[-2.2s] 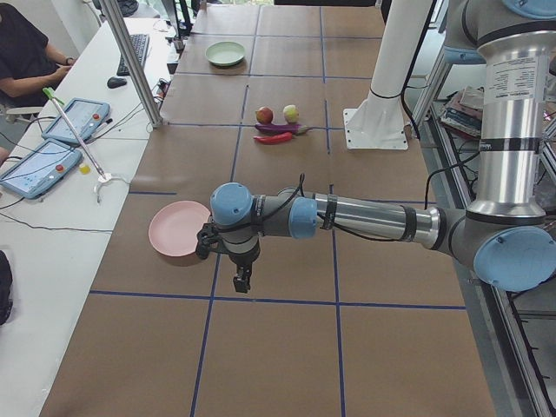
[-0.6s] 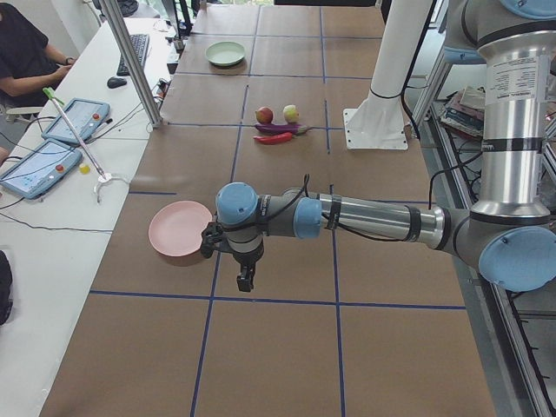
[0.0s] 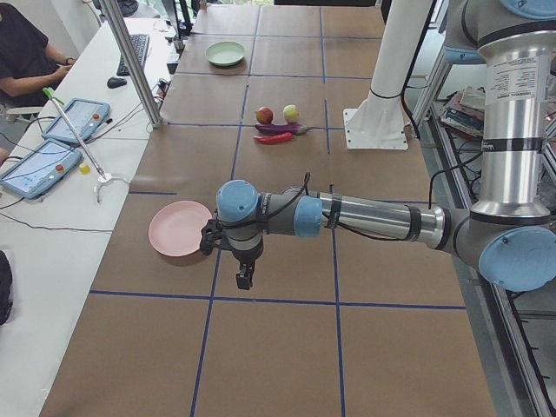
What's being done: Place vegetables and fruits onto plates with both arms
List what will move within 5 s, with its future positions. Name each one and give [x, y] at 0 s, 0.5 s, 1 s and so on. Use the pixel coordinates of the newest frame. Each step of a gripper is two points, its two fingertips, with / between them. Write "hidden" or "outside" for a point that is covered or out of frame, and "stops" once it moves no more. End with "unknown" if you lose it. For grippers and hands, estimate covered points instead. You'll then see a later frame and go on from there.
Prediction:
red-yellow pomegranate: [264, 116] [264, 116] [264, 116] [264, 116] [264, 116] [264, 116] [264, 116] [263, 112] [260, 102] [257, 92] [251, 77]
robot's left gripper: [248, 284]/[256, 255] [247, 279]/[255, 250] [245, 276]/[254, 247] [244, 275]/[253, 246] [244, 276]/[253, 247] [243, 275]/[253, 247] [243, 276]/[253, 247] [243, 275]/[253, 247] [243, 274]/[252, 245] [244, 270]/[253, 241] [247, 243]/[255, 215]
robot's right gripper: [291, 3]/outside [284, 10]/[283, 3] [273, 22]/[271, 15] [260, 38]/[260, 31] [258, 70]/[261, 62] [257, 97]/[263, 88] [255, 110]/[263, 100] [260, 117]/[267, 106] [262, 120]/[268, 109] [261, 116]/[267, 108] [250, 80]/[253, 72]

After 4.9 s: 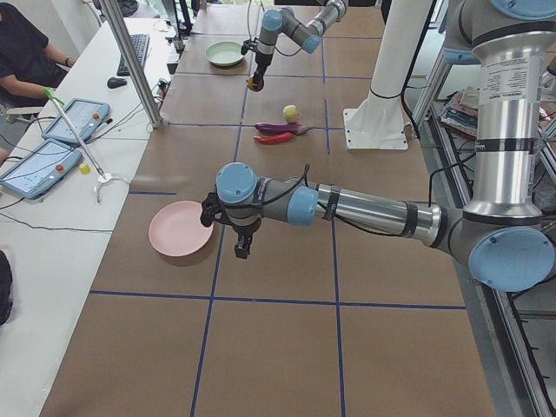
red-yellow pomegranate: [255, 83] [237, 55] [229, 42] [227, 41] [231, 42] [236, 47] [237, 51] stops
purple eggplant: [281, 129] [281, 129] [281, 129] [281, 129] [281, 129] [281, 129] [277, 132] [242, 158] [206, 184] [173, 209] [171, 220]
robot's left gripper: [246, 250]/[254, 222] [246, 203]/[252, 179] [259, 159]/[264, 140] [277, 139]/[281, 123] [276, 133]/[279, 119] [277, 135]/[280, 123] [278, 132]/[279, 126] [253, 121]/[253, 115] [205, 156]/[206, 149] [168, 215]/[170, 209] [160, 232]/[165, 218]
robot's right gripper: [254, 87]/[258, 79] [235, 59]/[238, 50] [225, 40]/[228, 30] [225, 43]/[227, 34] [225, 45]/[227, 34] [224, 46]/[226, 34] [225, 45]/[227, 34] [234, 46]/[237, 38] [252, 59]/[258, 54] [265, 73]/[271, 67] [274, 87]/[281, 81]

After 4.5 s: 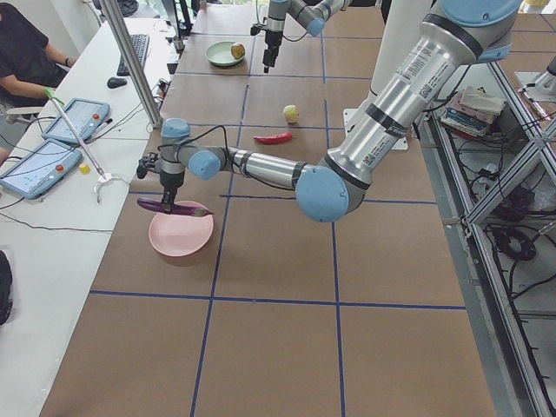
yellow-green peach: [290, 114] [290, 114] [290, 114] [290, 114] [290, 114] [290, 114] [287, 106] [256, 74] [229, 49] [219, 42] [220, 47]
purple eggplant: [173, 208] [171, 220] [169, 230] stops
robot's left gripper: [168, 213]/[171, 207] [160, 231]/[165, 219] [159, 223]/[166, 204] [162, 216]/[168, 197] [164, 214]/[169, 195] [164, 213]/[170, 194] [179, 198]/[181, 179] [215, 169]/[212, 150] [243, 153]/[238, 135] [259, 148]/[254, 132] [271, 145]/[266, 131]
robot's right gripper: [265, 73]/[271, 67] [274, 86]/[280, 80] [279, 100]/[286, 92] [280, 109]/[288, 100] [285, 114]/[289, 104] [285, 118]/[288, 108] [283, 112]/[285, 103] [251, 77]/[255, 69] [219, 53]/[224, 45] [213, 44]/[217, 34] [214, 46]/[218, 36]

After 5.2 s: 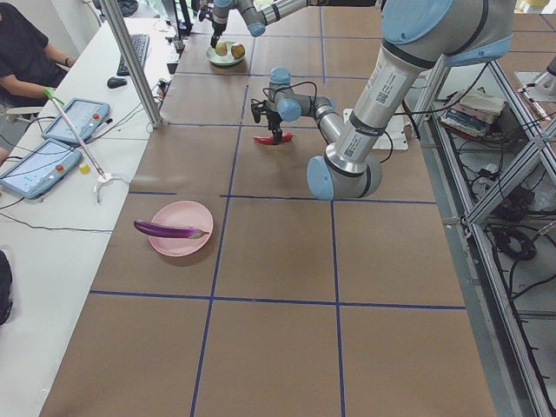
red chili pepper: [275, 138] [274, 137] [246, 158] [214, 182] [183, 206] [175, 215] [174, 220] stops
robot's left gripper: [275, 145]/[270, 131] [276, 142]/[274, 136] [258, 132]/[257, 128] [216, 160]/[216, 156] [179, 210]/[181, 207] [170, 211]/[171, 207] [172, 217]/[178, 200] [185, 218]/[192, 197] [193, 244]/[205, 219] [197, 292]/[214, 263] [226, 285]/[236, 253]
robot's right gripper: [213, 47]/[218, 36] [212, 47]/[217, 35] [210, 43]/[216, 32] [221, 36]/[226, 28] [232, 31]/[237, 24] [234, 31]/[238, 25] [235, 32]/[239, 25] [244, 24]/[248, 17] [258, 8]/[260, 1] outside outside

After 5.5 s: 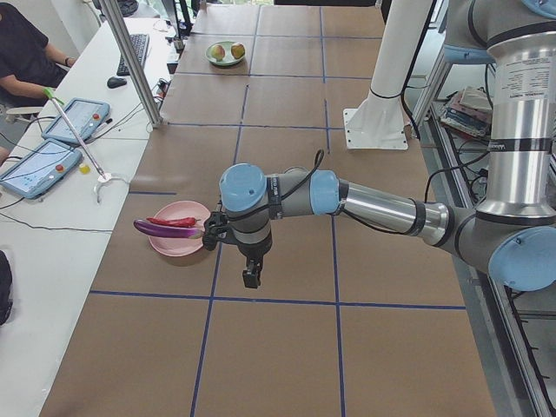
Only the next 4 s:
robot's left gripper: [256, 283]/[264, 252] [270, 300]/[275, 267] [273, 307]/[277, 275] [271, 301]/[277, 270] [270, 301]/[276, 270] [264, 293]/[271, 263] [259, 290]/[267, 260] [259, 288]/[267, 259] [257, 286]/[265, 256]
robot's right gripper: outside [280, 2]/outside [283, 6]/[283, 0] [283, 6]/[283, 1] [283, 7]/[283, 1] [282, 10]/[281, 4] stops

